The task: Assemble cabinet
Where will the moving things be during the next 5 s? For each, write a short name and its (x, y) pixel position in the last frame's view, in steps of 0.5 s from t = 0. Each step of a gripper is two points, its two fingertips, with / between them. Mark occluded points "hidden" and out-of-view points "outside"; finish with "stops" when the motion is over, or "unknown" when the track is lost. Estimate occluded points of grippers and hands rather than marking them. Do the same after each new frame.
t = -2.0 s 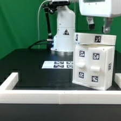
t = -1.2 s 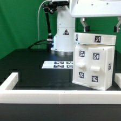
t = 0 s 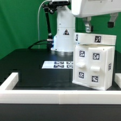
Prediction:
white cabinet top: (95, 39) (95, 39) (95, 39) (95, 39) (95, 39) (94, 39) (94, 40) (94, 40) (90, 40) (91, 41) (92, 41)
white cabinet body: (94, 66) (94, 66) (94, 66) (94, 66) (94, 66) (94, 67) (94, 67) (93, 67) (91, 67) (91, 67) (92, 67)
white cabinet door with handle: (81, 65) (81, 65) (81, 65) (81, 65) (81, 65) (81, 65) (81, 65) (79, 65) (77, 65) (77, 65) (78, 64)
white cabinet door with handle: (96, 68) (96, 68) (96, 68) (96, 68) (95, 68) (95, 68) (94, 69) (92, 69) (89, 69) (87, 69) (85, 69)
gripper: (91, 31)/(110, 28) (99, 33)/(104, 29) (94, 37)/(88, 33) (92, 41)/(86, 36) (90, 42)/(86, 38) (85, 42)/(89, 38) (82, 41)/(94, 38) (80, 41)/(97, 39) (82, 41)/(100, 41) (86, 40)/(101, 42) (91, 40)/(102, 43)

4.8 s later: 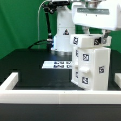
white cabinet top: (91, 41) (94, 41) (95, 40) (95, 40) (95, 40) (95, 40) (95, 40) (95, 40) (95, 40) (95, 40) (94, 41)
white cabinet door with handle: (77, 64) (80, 64) (82, 64) (82, 64) (82, 64) (82, 64) (82, 64) (82, 64) (82, 64) (82, 64) hidden
white cabinet door with handle: (86, 69) (84, 68) (83, 68) (83, 68) (83, 68) (83, 68) (83, 68) (83, 68) (83, 68) (83, 68) (82, 68)
gripper: (88, 40)/(101, 43) (96, 40)/(102, 43) (96, 35)/(106, 39) (96, 34)/(108, 37) (91, 33)/(117, 33) (92, 34)/(116, 32) (97, 36)/(111, 31) (100, 39)/(97, 34) (95, 41)/(87, 36) (89, 42)/(85, 37) (87, 42)/(87, 37)

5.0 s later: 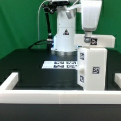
white cabinet top: (94, 41) (95, 41) (97, 41) (98, 41) (100, 41) (100, 40) (102, 40) (101, 40) stops
white cabinet body: (93, 68) (93, 68) (94, 68) (95, 68) (99, 68) (99, 67) (100, 67) (99, 67) stops
gripper: (87, 42)/(87, 37) (86, 41)/(93, 38) (85, 41)/(98, 38) (87, 40)/(104, 39) (94, 38)/(111, 40) (97, 38)/(112, 41) (105, 38)/(114, 41) (105, 36)/(117, 40) (107, 29)/(120, 31) (103, 30)/outside (102, 30)/outside

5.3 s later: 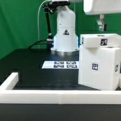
white cabinet top: (101, 40) (101, 40) (101, 40) (101, 40) (101, 40) (101, 41) (103, 41) (104, 41) (105, 41) (106, 41) (105, 41)
white cabinet body: (99, 67) (99, 67) (99, 67) (99, 67) (99, 67) (99, 67) (101, 67) (103, 67) stops
gripper: (104, 31)/outside (109, 31)/(116, 29) (117, 33)/(105, 31) (109, 37)/(97, 34) (107, 41)/(96, 37) (104, 40)/(98, 37) (99, 40)/(101, 38) (99, 39)/(110, 38) (97, 38)/(113, 39) (99, 38)/(116, 39) (99, 37)/(116, 40)

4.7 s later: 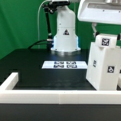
white cabinet top: (107, 41) (104, 41) (106, 41) (107, 42) stops
gripper: (99, 38)/(117, 40) (98, 38)/(113, 41) (101, 38)/(113, 41) (104, 38)/(114, 41) (105, 30)/(120, 32) (104, 29)/outside (101, 30)/outside (101, 31)/outside (105, 31)/(118, 29) (113, 32)/(111, 30) (113, 35)/(105, 32)

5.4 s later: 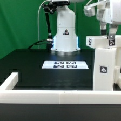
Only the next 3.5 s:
white cabinet top: (107, 42) (107, 42) (107, 42) (107, 42) (107, 42) (107, 41) (105, 41) (104, 41)
white cabinet body: (105, 68) (105, 68) (104, 68) (104, 68) (104, 67) (104, 67) (102, 67) (100, 66)
white cabinet door with handle: (114, 68) (114, 68) (113, 68) (113, 68) (112, 68) (111, 68) (109, 68) (103, 68)
gripper: (111, 39)/(104, 35) (109, 39)/(104, 36) (106, 39)/(106, 36) (102, 38)/(110, 36) (99, 38)/(114, 37) (99, 37)/(118, 37) (100, 36)/(117, 38) (101, 36)/(114, 38)

